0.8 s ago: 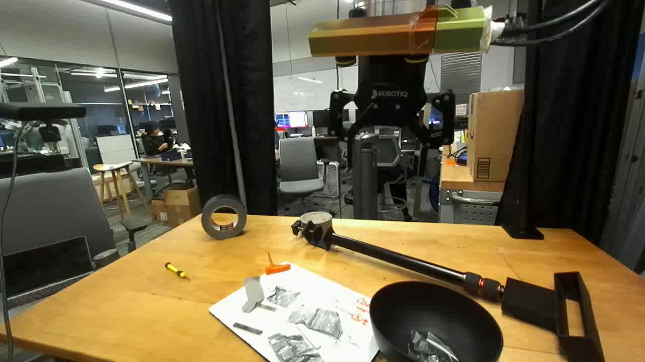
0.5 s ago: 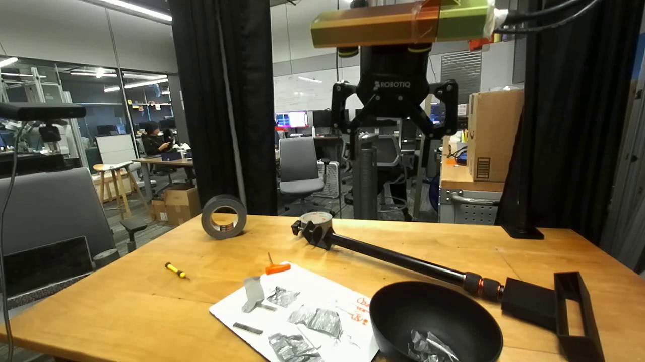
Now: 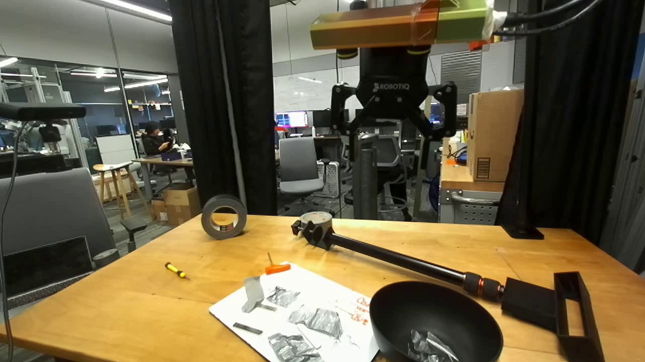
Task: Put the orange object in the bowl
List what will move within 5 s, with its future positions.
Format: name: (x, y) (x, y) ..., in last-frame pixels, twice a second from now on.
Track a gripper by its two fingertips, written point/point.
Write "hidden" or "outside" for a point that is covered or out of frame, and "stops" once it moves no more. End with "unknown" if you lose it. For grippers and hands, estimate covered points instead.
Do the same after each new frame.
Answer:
gripper: (423, 167)/(358, 162) (391, 184)/(332, 173) (309, 184)/(278, 169) (309, 191)/(294, 173) (307, 226)/(299, 207) (297, 244)/(291, 225) (292, 247)/(286, 226) (284, 258)/(279, 236) (281, 269)/(275, 245) (284, 277)/(277, 253) (284, 282)/(276, 258)

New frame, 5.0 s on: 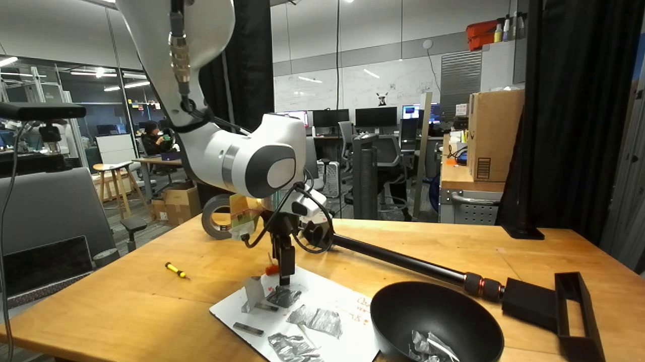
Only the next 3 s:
orange T-handle hex key: (277, 267) (277, 267) (276, 267) (294, 255) (328, 235) (392, 231) (419, 250)
gripper: (284, 282)/(276, 258) (284, 281)/(279, 264) (282, 273)/(280, 268) (287, 268)/(285, 262) (333, 234)/(329, 228) (406, 229)/(402, 223) (437, 253)/(432, 245)

